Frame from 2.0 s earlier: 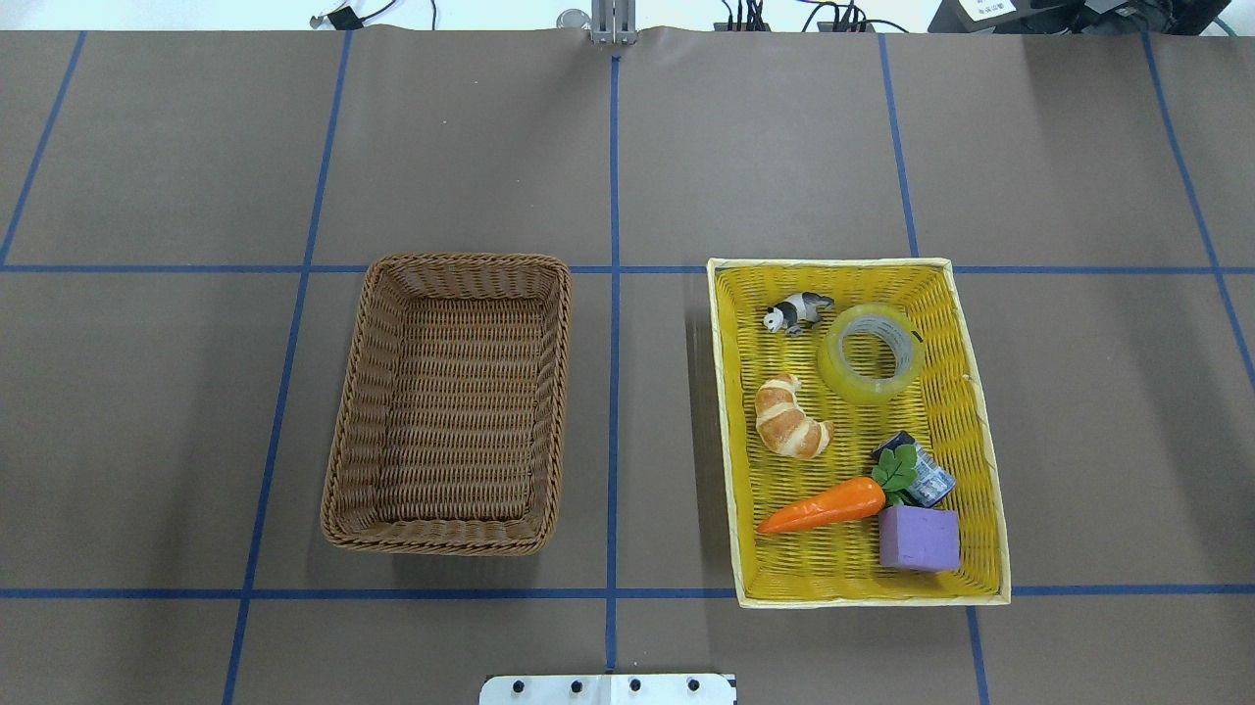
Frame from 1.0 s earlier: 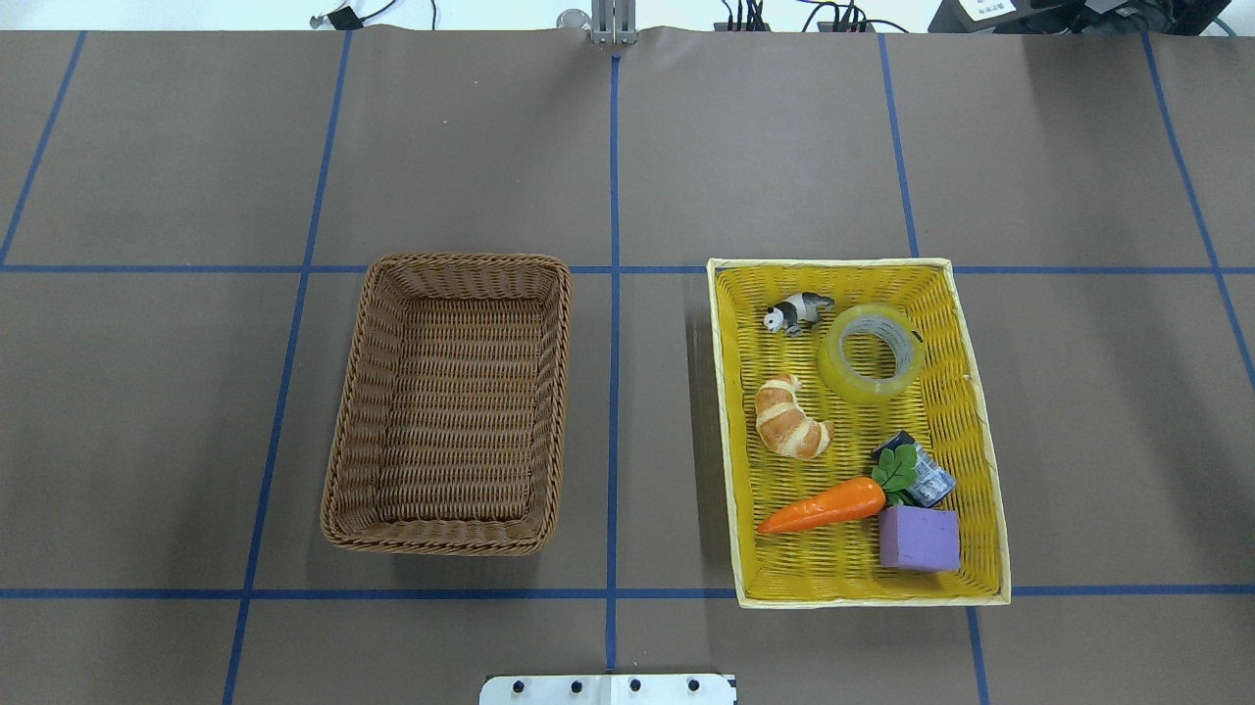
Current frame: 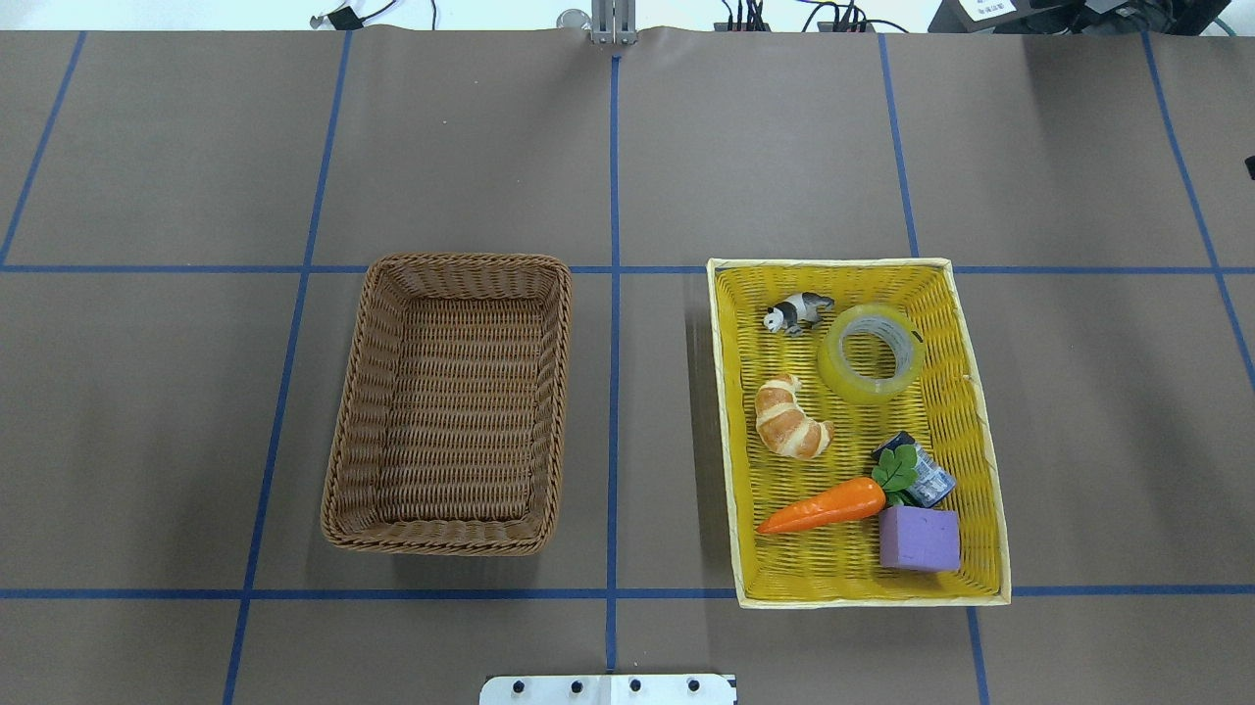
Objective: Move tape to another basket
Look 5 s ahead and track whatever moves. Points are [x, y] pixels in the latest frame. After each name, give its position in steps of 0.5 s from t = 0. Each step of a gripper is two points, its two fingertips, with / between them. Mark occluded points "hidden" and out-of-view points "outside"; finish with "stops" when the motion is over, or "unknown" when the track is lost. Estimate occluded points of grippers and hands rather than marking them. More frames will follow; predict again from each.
yellow tape roll: [869, 354] [869, 354] [869, 354] [869, 354] [870, 354] [874, 344] [888, 263] [830, 208] [739, 195] [644, 203] [577, 225]
robot's left gripper: outside outside outside outside outside outside outside outside [100, 124]/[145, 119] [270, 146]/[311, 142] [409, 202]/[457, 202]
robot's right gripper: [1244, 168]/outside [1029, 209]/[1088, 186] [914, 295]/[969, 269] [888, 351]/[934, 325] [878, 363]/[911, 341] [897, 334]/[910, 326] [913, 253]/[928, 246] [854, 200]/[870, 196] [765, 185]/[781, 181] [671, 202]/[687, 199] [604, 220]/[621, 218]

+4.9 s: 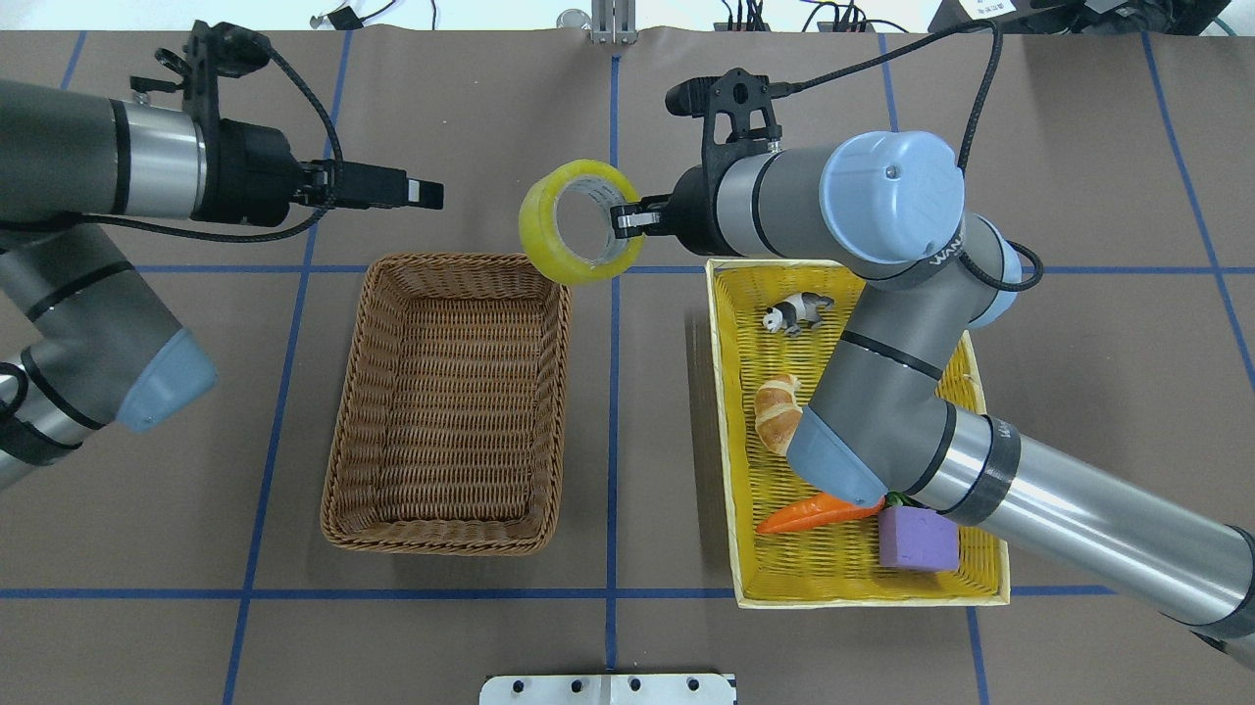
yellow tape roll: [582, 223] [553, 230] [535, 234] [531, 237] [529, 236] [523, 240] [507, 249] [486, 273] [480, 323] [482, 366] [464, 376]
robot's left gripper: [391, 194]/[438, 194] [446, 218]/[495, 210] [457, 226]/[505, 218] [488, 239]/[525, 232] [504, 240]/[532, 231] [498, 239]/[526, 231] [486, 260]/[511, 239] [463, 282]/[486, 257] [444, 328]/[468, 307] [467, 379]/[495, 360] [424, 377]/[470, 354]
robot's right gripper: [616, 219]/[633, 216] [579, 225]/[596, 222] [567, 231]/[584, 228] [559, 232]/[577, 229] [556, 244]/[598, 236] [609, 209]/[684, 199] [798, 131]/[869, 122] [1029, 137]/[1097, 106] [1207, 178]/outside [1229, 188]/outside [1228, 188]/outside

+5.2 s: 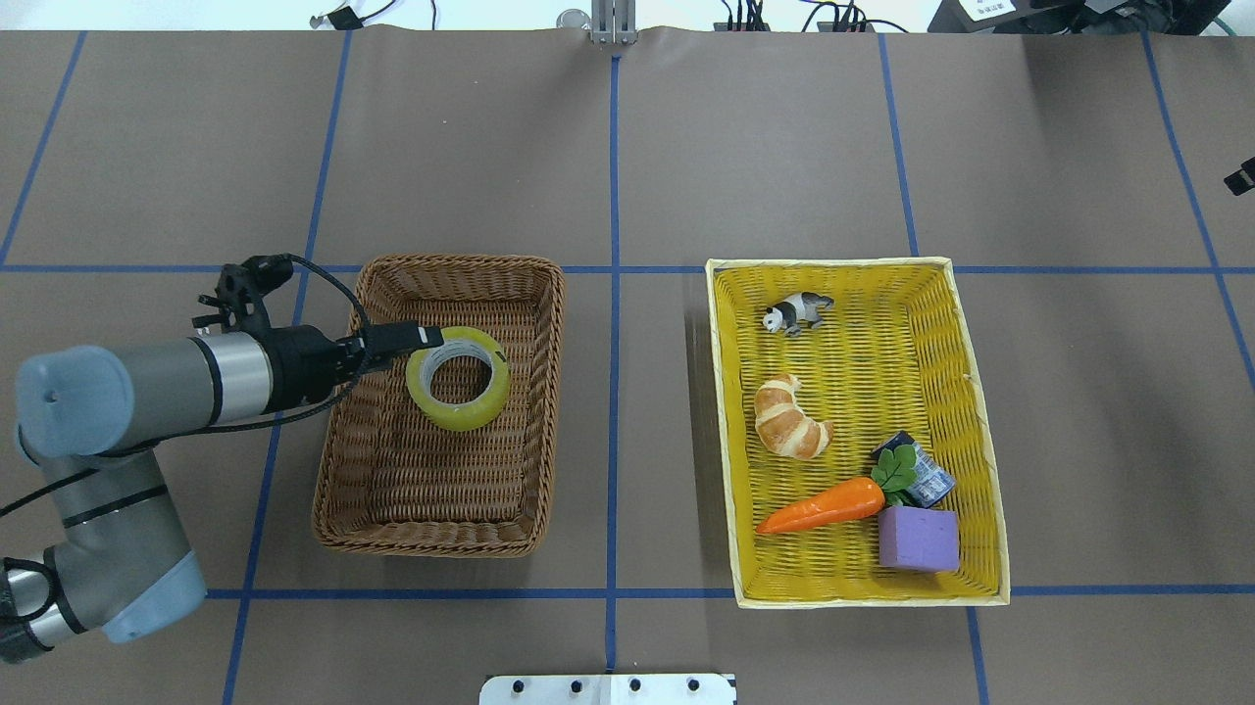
robot's left gripper: [398, 357]/[444, 337] [243, 268]/[294, 254] outside/[10, 196] outside outside outside outside stops
robot's right gripper: [1228, 188]/outside [1240, 208]/outside outside outside outside outside stops

